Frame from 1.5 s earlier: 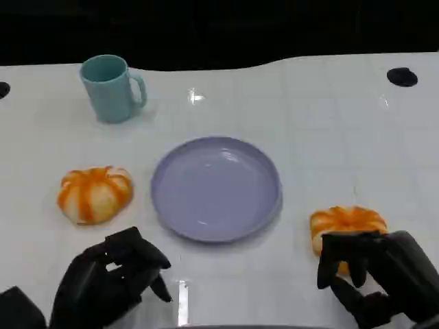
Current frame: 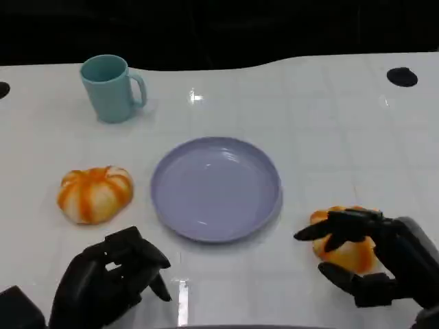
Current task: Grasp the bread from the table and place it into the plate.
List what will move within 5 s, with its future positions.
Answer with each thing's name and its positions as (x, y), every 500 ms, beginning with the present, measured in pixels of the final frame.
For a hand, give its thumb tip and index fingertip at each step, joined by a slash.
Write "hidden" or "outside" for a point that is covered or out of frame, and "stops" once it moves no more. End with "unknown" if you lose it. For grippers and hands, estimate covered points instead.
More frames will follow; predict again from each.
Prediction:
orange striped bread bun: (348, 240) (348, 240) (348, 240) (348, 240) (346, 234) (344, 216) (333, 194) (297, 178) (261, 162) (232, 157) (214, 169)
left black robot hand: (169, 300)/(169, 266) (170, 300)/(169, 265) (171, 299)/(170, 264) (172, 299)/(171, 263) (173, 299)/(172, 263) (173, 298)/(172, 261) (173, 299)/(172, 261) (175, 298)/(174, 260) (178, 298)/(176, 259) (180, 298)/(178, 259) (182, 298)/(180, 260)
right black robot hand: (320, 267)/(296, 236) (334, 272)/(303, 228) (347, 277)/(310, 220) (357, 280)/(316, 214) (349, 270)/(317, 210) (342, 246)/(322, 202) (324, 218)/(315, 194) (288, 202)/(281, 182) (252, 186)/(248, 171) (227, 181)/(220, 162) (218, 192)/(199, 157)

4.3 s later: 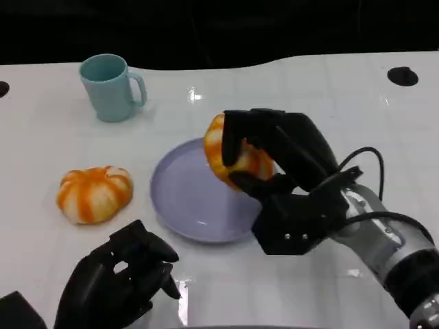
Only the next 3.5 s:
orange striped bread bun: (239, 152) (221, 164) (204, 176) stops
right black robot hand: (230, 176)/(228, 164) (222, 188)/(207, 159) (213, 199)/(186, 154) (230, 210)/(202, 163) (252, 222)/(226, 184) (294, 238)/(278, 244) (322, 257)/(306, 264) (332, 265)/(317, 272)

